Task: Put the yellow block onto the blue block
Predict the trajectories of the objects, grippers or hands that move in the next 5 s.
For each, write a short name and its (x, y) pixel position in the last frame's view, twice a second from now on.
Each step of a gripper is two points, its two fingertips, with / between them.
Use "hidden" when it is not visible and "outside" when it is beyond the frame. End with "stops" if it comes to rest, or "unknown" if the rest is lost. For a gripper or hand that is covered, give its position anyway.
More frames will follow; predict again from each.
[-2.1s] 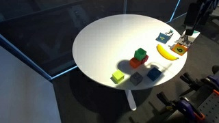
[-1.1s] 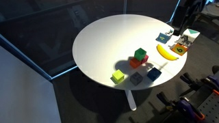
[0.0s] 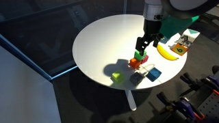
gripper: (155, 47)/(142, 55) (152, 55)/(141, 64) (151, 56)/(141, 66) (151, 56)/(141, 67) (143, 57)/(134, 67) (137, 59)/(128, 70) (134, 64)/(126, 75) (131, 67)/(121, 76) (128, 67)/(118, 76) (126, 68)/(116, 76) (124, 69)/(115, 78)

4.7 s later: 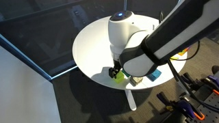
yellow-green block: (118, 76) (118, 76) (118, 76) (119, 76) (119, 73) (120, 71) (124, 64) (130, 58) (135, 53) (140, 49) (142, 48)
gripper: (125, 68)/(115, 77) (124, 69)/(114, 78) (123, 70)/(114, 78) (122, 72)/(117, 77) (122, 70)/(116, 75) (122, 66)/(117, 71) (127, 60)/(120, 65) (132, 53)/(125, 59) (139, 49)/(133, 54) (144, 46)/(138, 50) (144, 42)/(138, 46)

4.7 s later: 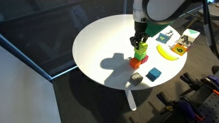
yellow-green block: (141, 48) (142, 48) (144, 48) (147, 53) (153, 60) (159, 66) (160, 69) stops
gripper: (144, 44)/(138, 49) (144, 42)/(138, 46) (145, 42)/(140, 47) (150, 50)/(146, 55) (158, 57)/(153, 62) (163, 63)/(159, 70) (162, 65)/(157, 71) (160, 65)/(155, 70) (161, 65)/(155, 71) (163, 63)/(154, 72) (164, 63)/(155, 73)

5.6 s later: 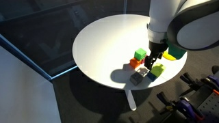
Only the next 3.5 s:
gripper: (159, 59)/(150, 69) (163, 54)/(153, 64) (177, 49)/(166, 61) (182, 49)/(170, 60) (187, 43)/(175, 54) (189, 39)/(176, 48) stops

